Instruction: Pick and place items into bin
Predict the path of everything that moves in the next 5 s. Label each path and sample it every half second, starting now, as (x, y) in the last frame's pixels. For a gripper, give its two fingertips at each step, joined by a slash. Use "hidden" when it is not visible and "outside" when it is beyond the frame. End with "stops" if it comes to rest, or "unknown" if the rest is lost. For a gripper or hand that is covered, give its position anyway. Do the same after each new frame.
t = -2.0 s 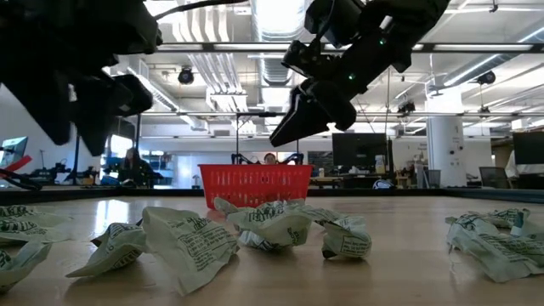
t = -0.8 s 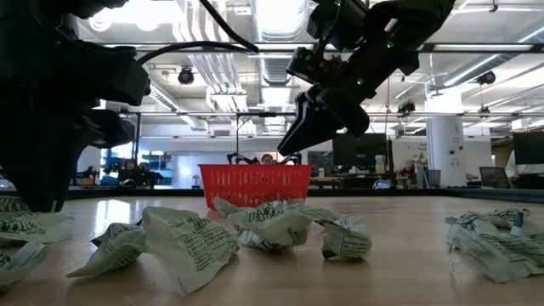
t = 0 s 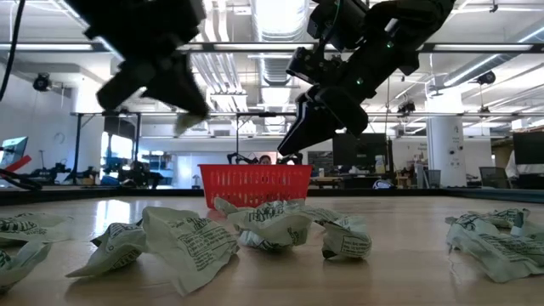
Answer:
crumpled printed white packet: (187, 122) (226, 146) (230, 151) hidden hidden hidden hidden hidden hidden hidden hidden
crumpled printed white packet: (506, 218) (506, 218) (506, 218) (506, 218) (503, 217) (496, 215) (434, 179) (372, 143) (312, 118) hidden hidden
robot's left gripper: (209, 112)/(209, 112) (241, 137)/(241, 137) (250, 134)/(248, 140) (252, 121)/(249, 129) (253, 117)/(250, 125) (254, 117)/(251, 125) (253, 117)/(250, 125) (241, 128)/(237, 136) (186, 146)/(176, 152) (187, 133)/(172, 134) (206, 121)/(193, 120)
robot's right gripper: (281, 152)/(280, 151) (296, 140)/(294, 139) (353, 146)/(348, 147) (418, 160)/(410, 161) (485, 178)/(463, 180) (524, 221)/(485, 218) (478, 215)/(471, 213) (412, 177)/(412, 177) (292, 111)/(292, 111) (272, 121)/(272, 121) (270, 120)/(270, 119)

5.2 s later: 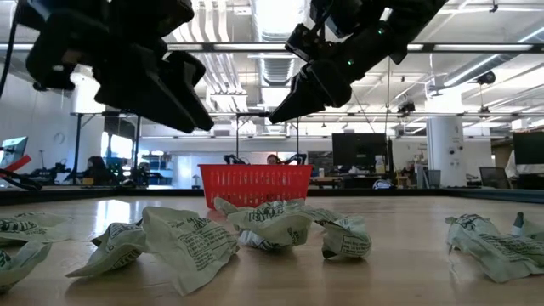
crumpled printed white packet: (233, 209) (234, 210) (239, 209) (246, 153) (250, 112) hidden hidden hidden hidden hidden hidden
crumpled printed white packet: (321, 218) (321, 218) (321, 218) (321, 218) (320, 217) (316, 215) (313, 213) (321, 198) (309, 133) (284, 128) hidden
robot's left gripper: (211, 128)/(197, 130) (230, 192)/(217, 206) (236, 210)/(232, 215) (227, 174)/(227, 174) (239, 126)/(239, 126) (240, 138)/(240, 143) (238, 113)/(238, 123) (221, 93)/(221, 98) (198, 99)/(193, 102) (173, 136)/(156, 135) (144, 157)/(120, 153)
robot's right gripper: (272, 122)/(271, 121) (283, 127)/(280, 126) (294, 136)/(291, 135) (322, 150)/(319, 149) (338, 151)/(331, 154) (326, 143)/(313, 148) (327, 217)/(311, 218) (327, 205)/(326, 205) (318, 141)/(318, 141) (278, 110)/(278, 110) (266, 145)/(267, 142)

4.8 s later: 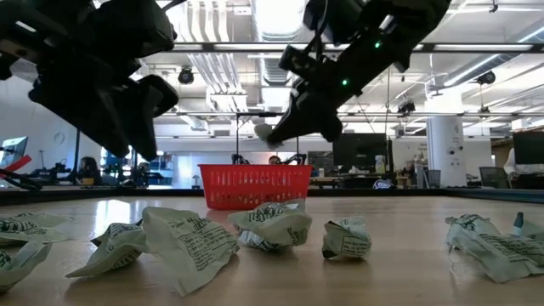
crumpled printed white packet: (37, 221) (37, 221) (35, 222) (26, 221) (70, 187) (159, 135) (229, 121) (241, 146) hidden hidden hidden
robot's left gripper: (152, 157)/(129, 154) (108, 158)/(75, 146) (63, 201)/(17, 194) (54, 231)/(14, 231) (54, 205)/(52, 205) (188, 114)/(188, 114) (237, 118)/(237, 118) (252, 132)/(250, 140) (252, 129)/(250, 142) (258, 121)/(257, 134) (258, 121)/(258, 133)
robot's right gripper: (270, 140)/(270, 139) (264, 133)/(265, 128) (272, 140)/(270, 137) (276, 142)/(273, 139) (293, 153)/(288, 150) (343, 178)/(336, 176) (420, 199)/(410, 197) (483, 206)/(473, 203) (537, 140)/(524, 143) outside outside

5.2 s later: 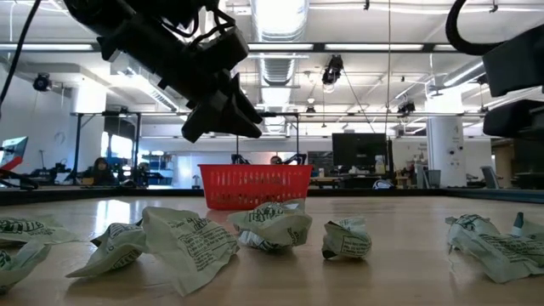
crumpled printed white packet: hidden (539, 214) (421, 139) (371, 140) (321, 141) hidden hidden hidden hidden hidden hidden
robot's left gripper: (258, 121)/(258, 133) (258, 121)/(257, 134) (257, 120)/(257, 132) (235, 95)/(232, 104) (174, 106)/(167, 109) (167, 124)/(155, 130) (224, 121)/(208, 131) (282, 165)/(278, 177) (286, 192)/(282, 207) (272, 200)/(269, 212) (268, 207)/(266, 213)
robot's right gripper: outside (534, 213)/(531, 212) (396, 127)/(396, 127) (344, 121)/(344, 121) (278, 131)/(278, 131) (273, 138)/(273, 136) (284, 120)/(283, 115) (360, 102)/(358, 101) (386, 121)/(383, 119) stops

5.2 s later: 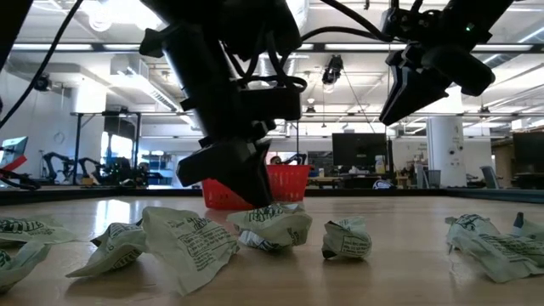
crumpled printed white packet: (286, 208) (262, 153) (236, 151) hidden hidden hidden hidden hidden hidden hidden hidden
crumpled printed white packet: (472, 228) (472, 228) (472, 228) (472, 228) (472, 228) (472, 228) (470, 228) (457, 223) (400, 178) (318, 125) (288, 124)
robot's left gripper: (266, 210)/(265, 212) (252, 155)/(252, 155) (225, 151)/(225, 151) (225, 151)/(221, 161) (224, 138)/(219, 148) (225, 128)/(221, 137) (225, 128)/(220, 137) (224, 129)/(220, 137) (218, 131)/(213, 140) (200, 134)/(190, 144) (174, 132)/(153, 139)
robot's right gripper: (385, 123)/(383, 121) (384, 123)/(382, 121) (383, 122)/(381, 120) (405, 89)/(396, 95) (452, 169)/(437, 174) (480, 211)/(443, 215) (483, 216)/(446, 220) (475, 228)/(449, 229) (401, 190)/(398, 189) (305, 103)/(305, 102) (284, 123)/(284, 123)

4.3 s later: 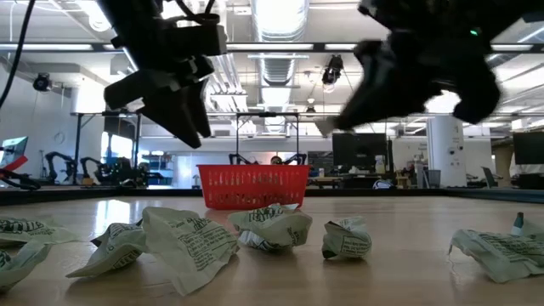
crumpled printed white packet: (330, 125) (300, 124) (276, 123) hidden hidden hidden hidden hidden hidden hidden hidden
crumpled printed white packet: (29, 229) (29, 229) (29, 229) (29, 229) (29, 229) (48, 232) (49, 233) (65, 233) (69, 233) (71, 230) (73, 227)
robot's left gripper: (207, 135)/(199, 144) (184, 134)/(166, 143) (165, 130)/(143, 137) (120, 122)/(68, 106) (74, 186)/(7, 176) (69, 230)/(5, 234) (107, 209)/(45, 215) (106, 234)/(40, 248) (123, 220)/(58, 237) (129, 226)/(58, 246) (99, 241)/(88, 245)
robot's right gripper: (336, 126)/(335, 125) (290, 117)/(290, 116) (283, 126)/(283, 124) (287, 129)/(285, 125) (295, 128)/(291, 126) (294, 128)/(291, 126) (295, 128)/(292, 127) (298, 132)/(295, 131) stops

